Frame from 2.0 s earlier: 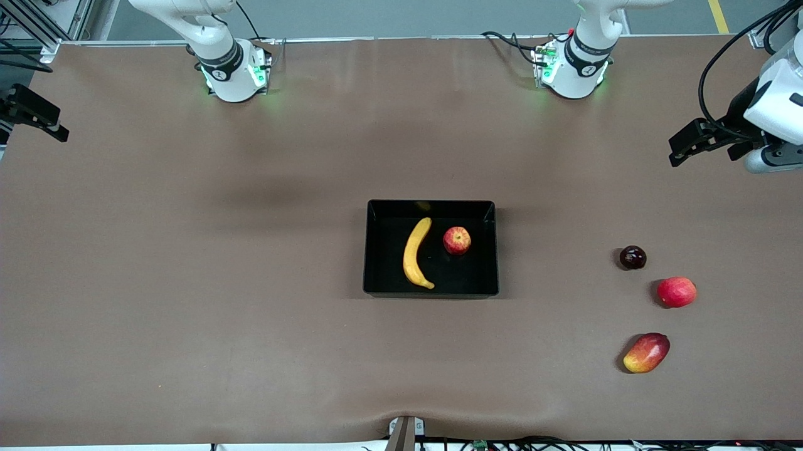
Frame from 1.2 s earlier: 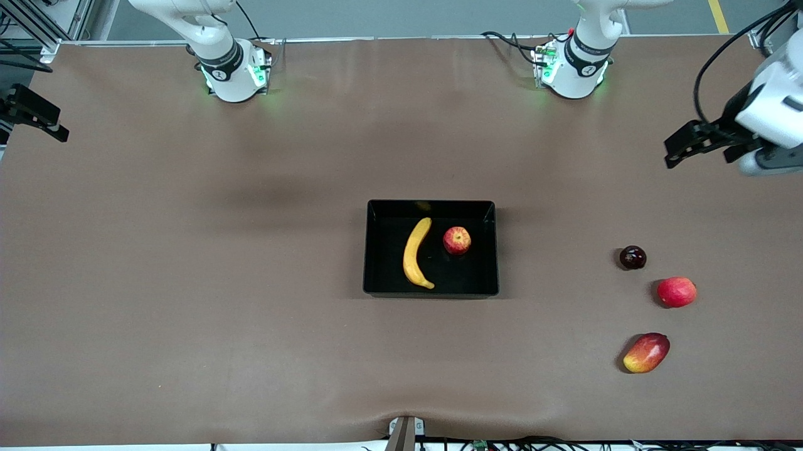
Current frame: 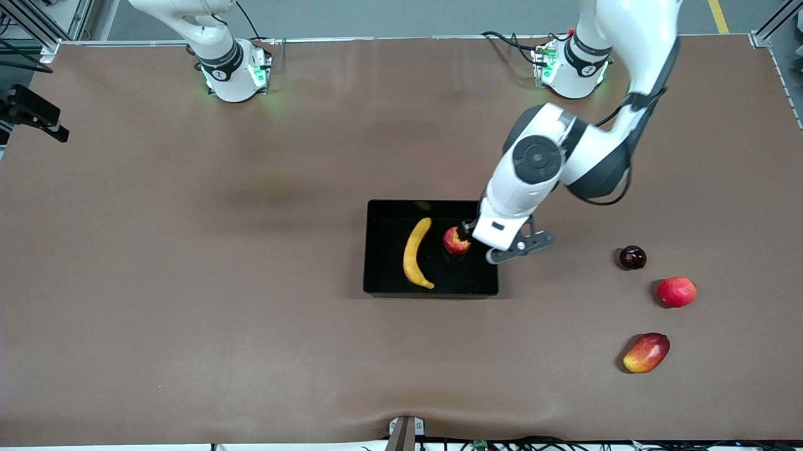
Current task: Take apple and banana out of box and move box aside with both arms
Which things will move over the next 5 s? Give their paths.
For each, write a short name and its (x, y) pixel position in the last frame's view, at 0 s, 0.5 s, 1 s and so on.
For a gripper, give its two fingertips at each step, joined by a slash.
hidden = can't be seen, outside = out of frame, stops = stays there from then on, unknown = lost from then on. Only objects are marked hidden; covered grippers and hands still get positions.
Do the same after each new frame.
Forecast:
red-yellow apple: (457, 241) hidden hidden hidden hidden hidden (614, 282) (622, 296) (627, 304) stops
robot's left gripper: (467, 238)/(503, 226) (441, 244)/(472, 230) (442, 243)/(470, 228) (443, 244)/(463, 234) (456, 252)/(478, 240) (536, 263)/(561, 253) (599, 280)/(625, 273) (615, 299)/(639, 293) (613, 302)/(636, 296) (619, 308)/(652, 300) (582, 292)/(621, 286)

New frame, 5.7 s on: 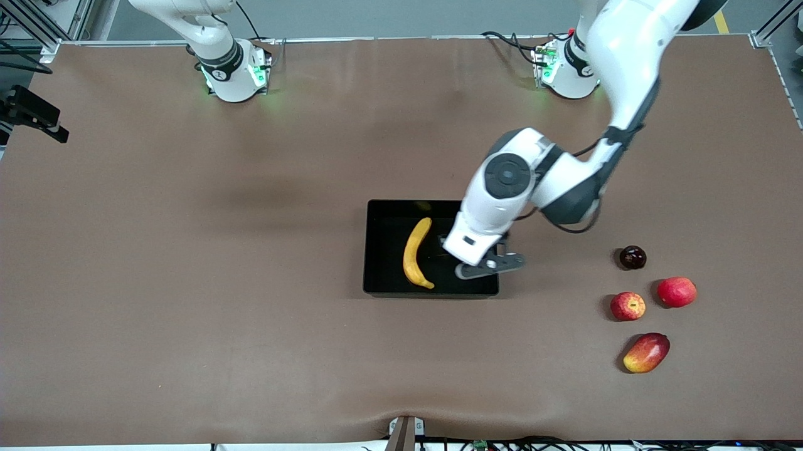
yellow banana: (414, 253) (414, 253) (414, 253) (414, 253) (416, 257) (438, 267) (506, 278) (578, 291) (580, 297) (580, 302) (581, 306)
black rectangular box: (432, 248) (432, 248) (432, 248) (432, 248) (432, 250) (432, 256) (432, 256) (432, 256) (432, 256) (417, 257) (399, 260)
robot's left gripper: (448, 255)/(485, 248) (412, 259)/(446, 254) (400, 260)/(433, 256) (396, 260)/(421, 259) (400, 267)/(413, 267) (415, 272)/(429, 272) (493, 291)/(509, 291) (563, 296)/(577, 298) (563, 303)/(576, 304) (565, 311)/(578, 311) (564, 316)/(585, 317)
robot's right gripper: (9, 140)/(65, 138) (9, 140)/(65, 138) (31, 156)/(83, 153) (54, 178)/(103, 175) (86, 184)/(129, 179) (163, 213)/(202, 210) (275, 226)/(314, 225) (334, 239)/(369, 238) (352, 247)/(383, 248) (364, 250)/(371, 250) (351, 251)/(353, 251)

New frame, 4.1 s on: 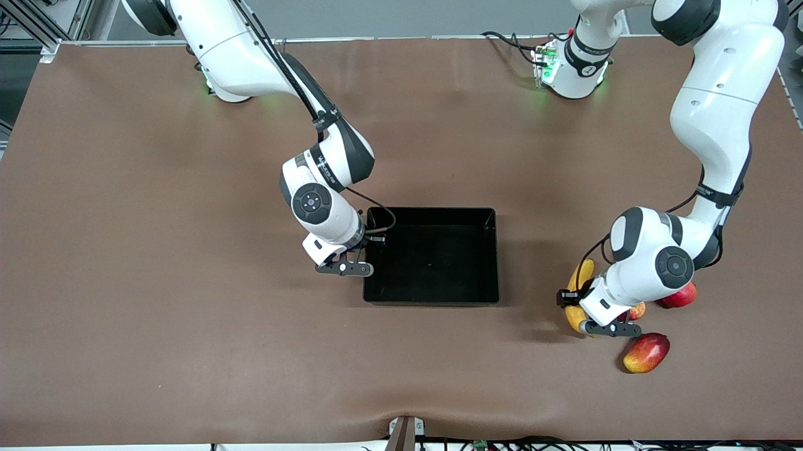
black rectangular box: (432, 256) (413, 258) (395, 260) (337, 264) (253, 260) (203, 251) (183, 245) stops
robot's left gripper: (562, 305)/(575, 305) (565, 312)/(577, 312) (564, 317)/(589, 318) (587, 290)/(626, 292) (639, 237)/(690, 237) (669, 220)/(725, 217) (671, 194)/(728, 191) (664, 171)/(719, 169) (659, 168)/(712, 166) (660, 162)/(712, 160) (663, 163)/(716, 160)
robot's right gripper: (354, 248)/(380, 249) (366, 251)/(369, 251) (338, 251)/(340, 251) (273, 252)/(275, 252) (181, 247)/(183, 247) (120, 237)/(122, 237) (117, 236)/(119, 236) (120, 236)/(126, 236) (87, 257)/(118, 253) (64, 287)/(108, 276) (70, 231)/(117, 225)

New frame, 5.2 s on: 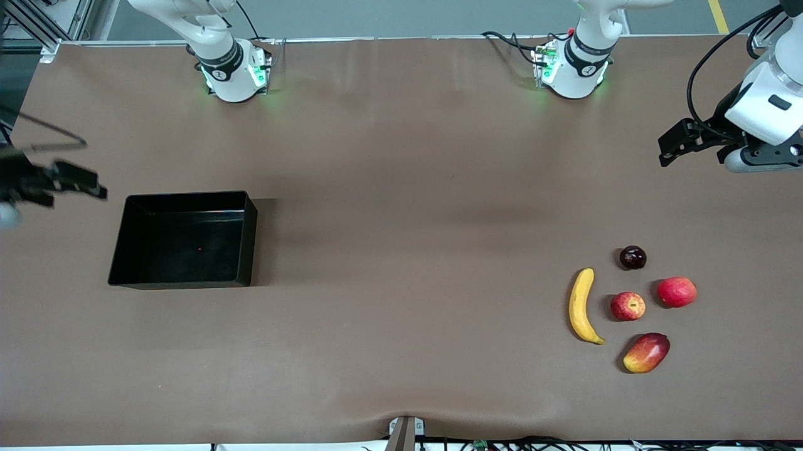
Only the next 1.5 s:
robot's right gripper: (54, 200)/(103, 193) (32, 139)/(85, 131) stops

